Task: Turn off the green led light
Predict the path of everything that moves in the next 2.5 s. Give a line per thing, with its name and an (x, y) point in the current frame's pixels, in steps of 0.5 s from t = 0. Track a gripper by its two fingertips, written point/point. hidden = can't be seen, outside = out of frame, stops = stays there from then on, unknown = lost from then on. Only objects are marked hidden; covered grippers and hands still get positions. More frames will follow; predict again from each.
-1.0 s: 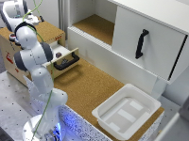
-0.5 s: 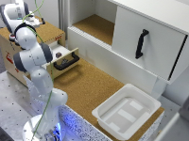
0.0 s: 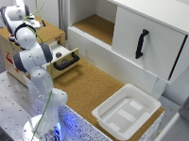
gripper: (27, 36)/(26, 36) (25, 38)/(25, 38) (25, 39)/(25, 39) (29, 35)/(29, 35) (32, 28)/(32, 28) (37, 26)/(27, 28)

